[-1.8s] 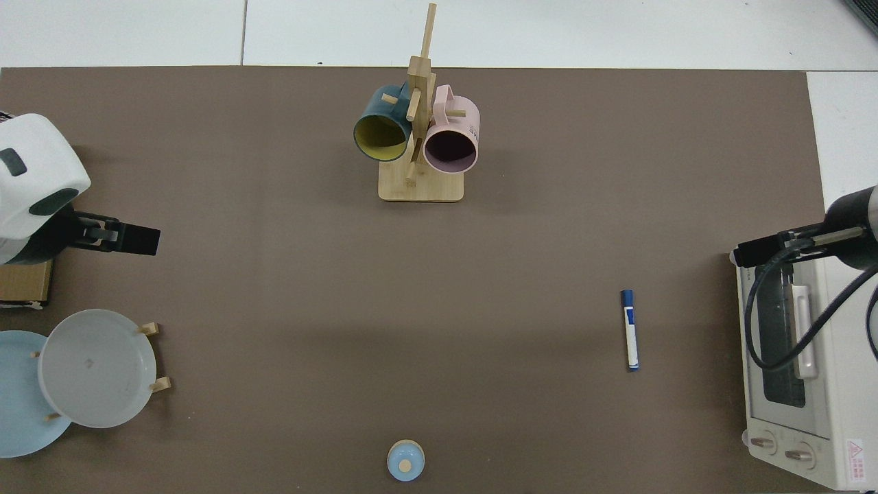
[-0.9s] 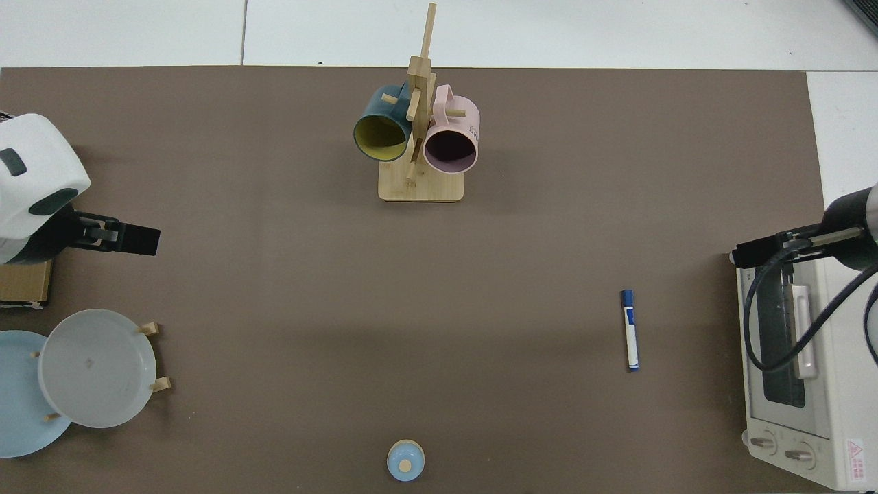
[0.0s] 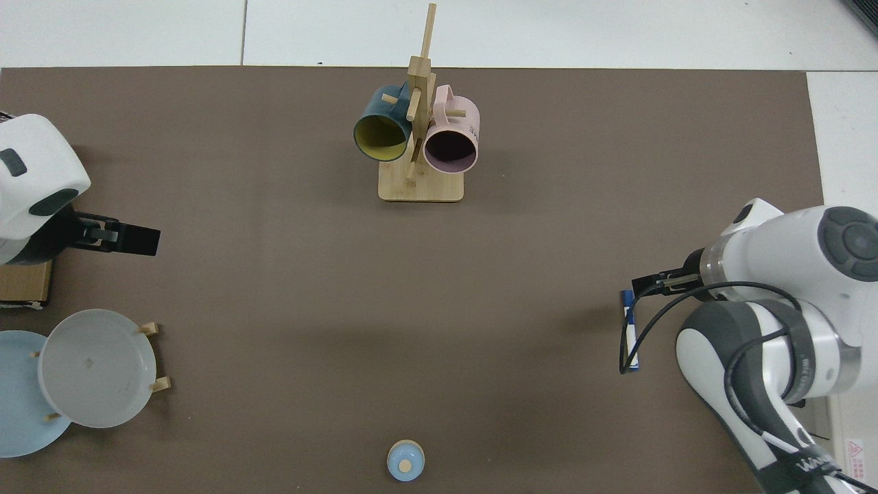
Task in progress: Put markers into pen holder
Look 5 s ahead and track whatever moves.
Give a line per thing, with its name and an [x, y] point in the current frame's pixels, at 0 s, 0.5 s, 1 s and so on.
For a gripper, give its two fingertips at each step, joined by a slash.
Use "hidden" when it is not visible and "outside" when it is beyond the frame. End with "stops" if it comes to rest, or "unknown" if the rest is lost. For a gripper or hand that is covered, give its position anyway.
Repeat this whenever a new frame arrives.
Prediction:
blue and white marker: [630, 329] [630, 329] [630, 329] [630, 329] [630, 331] [612, 322] [567, 302] [497, 277] [428, 259] [383, 258] [367, 257]
robot's left gripper: [151, 242]/[74, 229] [152, 253]/[75, 241] [156, 271]/[80, 258] [165, 281]/[89, 266] [175, 279]/[100, 264] [174, 280]/[100, 265] [194, 291]/[132, 258] [241, 310]/[197, 255] [279, 307]/[260, 236] [315, 300]/[314, 225] [329, 307]/[331, 239]
robot's right gripper: [691, 283]/[638, 291] [671, 301]/[623, 307] [661, 306]/[614, 309] [652, 309]/[617, 309] [637, 307]/[628, 307] [625, 300]/[617, 299] [573, 285]/[565, 279] [515, 264]/[509, 256] [449, 252]/[445, 241] [406, 253]/[405, 242] [393, 259]/[392, 248]

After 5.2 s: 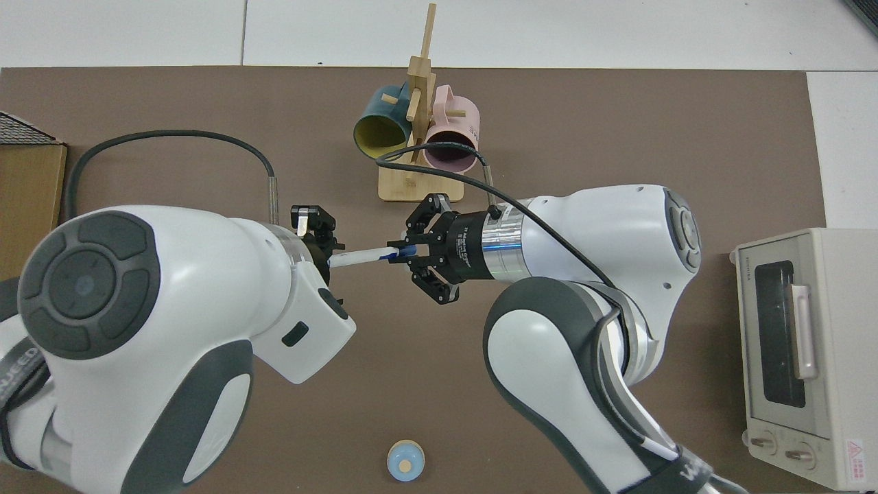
blue and white marker: [368, 257] [366, 258] [341, 269] [253, 275] [104, 261] hidden hidden hidden hidden hidden hidden
robot's left gripper: [336, 299]/[337, 248] [340, 268]/[340, 253] [340, 279]/[340, 265] [223, 285]/[223, 270] [50, 271]/[50, 255] outside outside outside outside outside outside
robot's right gripper: [394, 259]/[392, 247] [392, 262]/[390, 250] [401, 278]/[395, 230] [455, 303]/[421, 253] [551, 298]/[499, 267] [663, 270]/[604, 254] [751, 264]/[689, 259] [827, 268]/[759, 272] [848, 251]/[778, 255] [841, 255]/[771, 260] [841, 255]/[771, 260]

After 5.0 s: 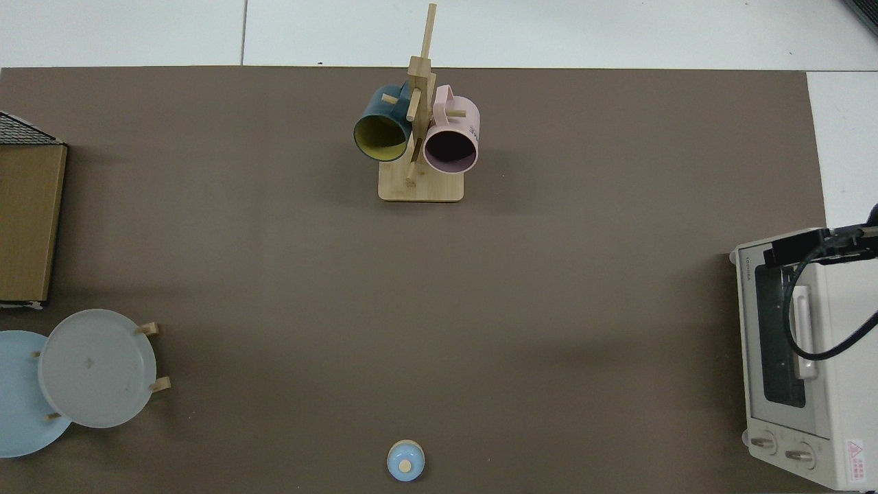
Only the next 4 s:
robot's left gripper: outside outside [12, 274]/[15, 206] [158, 281]/[119, 228] [189, 267]/[128, 242] [151, 261]/[81, 232] [157, 260]/[80, 259] [180, 262]/[103, 261] [169, 266]/[92, 265]

